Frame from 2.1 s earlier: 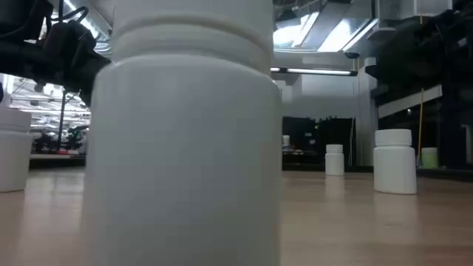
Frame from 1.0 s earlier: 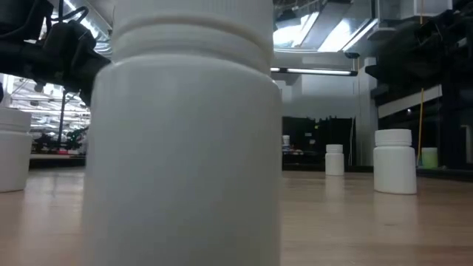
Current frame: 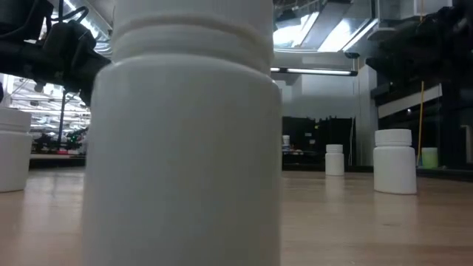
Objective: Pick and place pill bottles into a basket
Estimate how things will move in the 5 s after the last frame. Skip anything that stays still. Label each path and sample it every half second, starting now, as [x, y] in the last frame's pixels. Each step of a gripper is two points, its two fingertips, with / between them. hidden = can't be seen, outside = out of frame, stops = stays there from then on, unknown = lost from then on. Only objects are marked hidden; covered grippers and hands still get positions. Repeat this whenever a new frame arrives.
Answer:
white pill bottle: [335, 160] [335, 160] [335, 160] [335, 160] [335, 160] [335, 160] [335, 160] [335, 160] [335, 160] [335, 160] [321, 132]
left gripper: [126, 83]/[133, 85] [124, 70]/[134, 77] [122, 45]/[135, 58] [120, 31]/[133, 46] [118, 2]/[133, 22] outside outside outside outside outside outside
right gripper: [366, 60]/[366, 64] [366, 51]/[362, 67] [368, 38]/[365, 57] [373, 24]/[369, 39] [370, 16]/[367, 33] [349, 42]/[350, 49] [343, 93]/[342, 97] [338, 144]/[334, 145] [336, 151]/[334, 151] [335, 159]/[333, 158] [324, 133]/[322, 131]

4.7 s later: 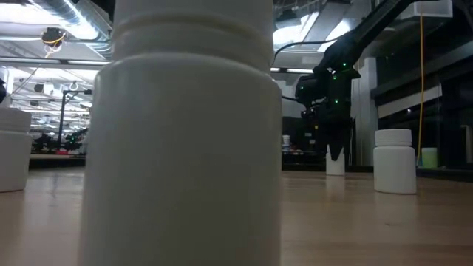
white pill bottle: [335, 160] [313, 114] hidden hidden hidden hidden hidden hidden hidden hidden hidden
right gripper: [335, 160]/[333, 159] [316, 115]/[314, 113] [271, 91]/[270, 91] [232, 96]/[233, 98] [231, 122]/[234, 124] [239, 132]/[242, 133] [235, 97]/[237, 101] outside outside outside outside

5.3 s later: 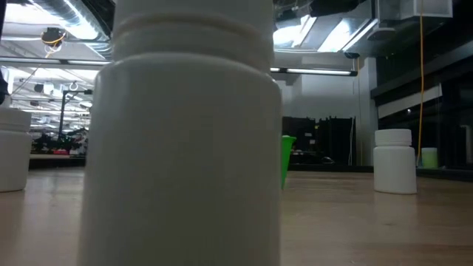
right gripper: outside outside outside outside outside outside outside outside [343, 37]/[338, 37] [392, 74]/[368, 64] [405, 149]/[381, 146]

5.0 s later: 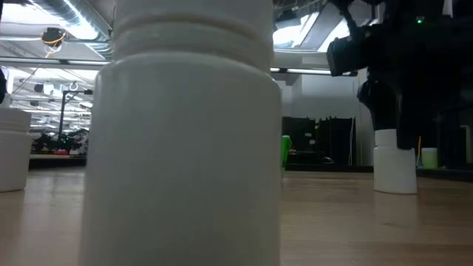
right gripper: [405, 149]/[381, 146] [400, 165]/[380, 159] [325, 127]/[317, 127] [231, 86]/[233, 93] [241, 124]/[242, 127] [244, 134]/[245, 136] [246, 135]/[246, 136] [242, 138]/[243, 140] [235, 147]/[236, 147] [232, 150]/[234, 151] [230, 150]/[234, 151]

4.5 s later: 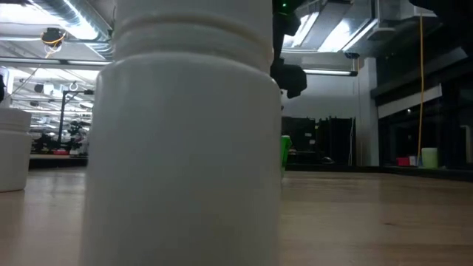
white pill bottle: [7, 150] [7, 150] [7, 150] [7, 150] [7, 150] [7, 150] [7, 150] [7, 150] [10, 147] [21, 133] hidden
left gripper: outside outside outside outside outside [54, 75]/[63, 78] [27, 103]/[51, 113] [3, 138]/[27, 142] [4, 143]/[19, 143] [16, 129]/[31, 130] outside
right gripper: [232, 150]/[234, 151] [230, 150]/[234, 151] [226, 139]/[232, 142] [219, 86]/[227, 93] [225, 33]/[233, 44] outside outside outside outside outside outside

